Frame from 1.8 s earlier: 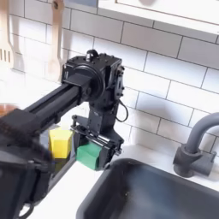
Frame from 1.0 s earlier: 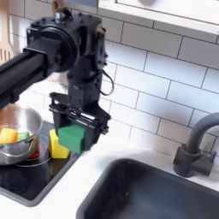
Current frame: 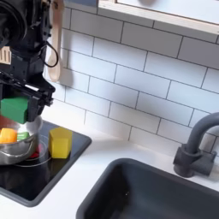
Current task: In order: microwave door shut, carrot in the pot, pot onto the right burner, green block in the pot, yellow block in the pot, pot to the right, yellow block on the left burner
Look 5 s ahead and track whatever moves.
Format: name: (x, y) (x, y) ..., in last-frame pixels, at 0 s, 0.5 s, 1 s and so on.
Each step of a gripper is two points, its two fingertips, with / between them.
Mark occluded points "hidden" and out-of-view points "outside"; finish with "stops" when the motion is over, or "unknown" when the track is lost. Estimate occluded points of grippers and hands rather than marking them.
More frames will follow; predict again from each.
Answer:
green block: (16, 109) (15, 127) (8, 142) (8, 142) (8, 142) hidden (8, 142) (6, 141) (3, 139) stops
steel pot: (12, 134) (12, 134) (12, 134) (12, 134) (12, 134) (12, 134) (12, 134) (10, 133) (6, 131) stops
toy carrot: (9, 137) (9, 135) (7, 130) (7, 131) (9, 134) (9, 134) (9, 134) (7, 133) (4, 132) stops
gripper: (14, 103)/(35, 112) (5, 103)/(29, 114) (21, 111)/(46, 121) (44, 118)/(70, 127) (54, 118)/(78, 128) (59, 122)/(82, 132) (59, 127)/(82, 137) (51, 127)/(73, 138) (45, 128)/(67, 139) (48, 135)/(70, 145) (53, 140)/(70, 147)

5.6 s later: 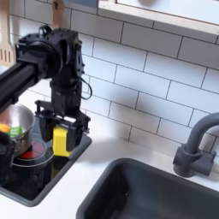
green block: (3, 139) (3, 139) (3, 139) (3, 139) (1, 139) (2, 140) (3, 141) (11, 147) (27, 156) (38, 159) (41, 158)
yellow block: (63, 141) (47, 128) (31, 115) (22, 119) (14, 128) (16, 131) (19, 132) (27, 137) (44, 144) (55, 147) (57, 147)
steel pot: (6, 131) (6, 131) (6, 131) (6, 131) (6, 131) (7, 132) (11, 133) (18, 140) (32, 149) (41, 151) (43, 150)
toy carrot: (4, 132) (4, 132) (4, 132) (4, 131) (1, 124) (2, 126) (4, 126) (10, 133) (21, 143) (31, 145) (35, 144)
gripper: (53, 138)/(71, 145) (42, 118)/(61, 124) (20, 106)/(40, 111) (10, 105)/(36, 113) (3, 105)/(30, 115) (0, 110)/(26, 121) outside/(25, 130) (10, 126)/(36, 135) (29, 139)/(55, 148) (42, 144)/(68, 153) (47, 140)/(71, 151)

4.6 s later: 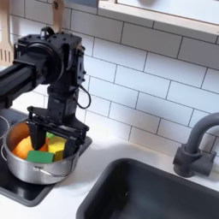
green block: (40, 159) (41, 157) (41, 156) (41, 155) (42, 155) (45, 156) stops
yellow block: (57, 148) (57, 147) (56, 145) (54, 143) (57, 144) (60, 145) (61, 146) (53, 136) (36, 120) (12, 109) hidden
steel pot: (42, 152) (44, 150) (44, 148) (44, 146) (45, 147) (47, 147) stops
toy carrot: (32, 145) (35, 144) (36, 142) (33, 141) (35, 141) (37, 142) (38, 143) (40, 143) stops
gripper: (44, 144)/(70, 153) (48, 138)/(72, 149) (47, 133)/(70, 145) (45, 132)/(67, 145) (54, 128)/(75, 140) (58, 132)/(78, 144) (59, 140)/(74, 148) (56, 132)/(72, 140) (37, 107)/(54, 115) (10, 97)/(30, 104) outside/(4, 100)

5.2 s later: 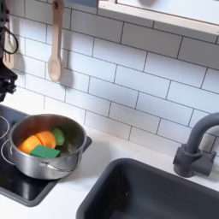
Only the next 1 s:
gripper: outside outside outside/(1, 121)

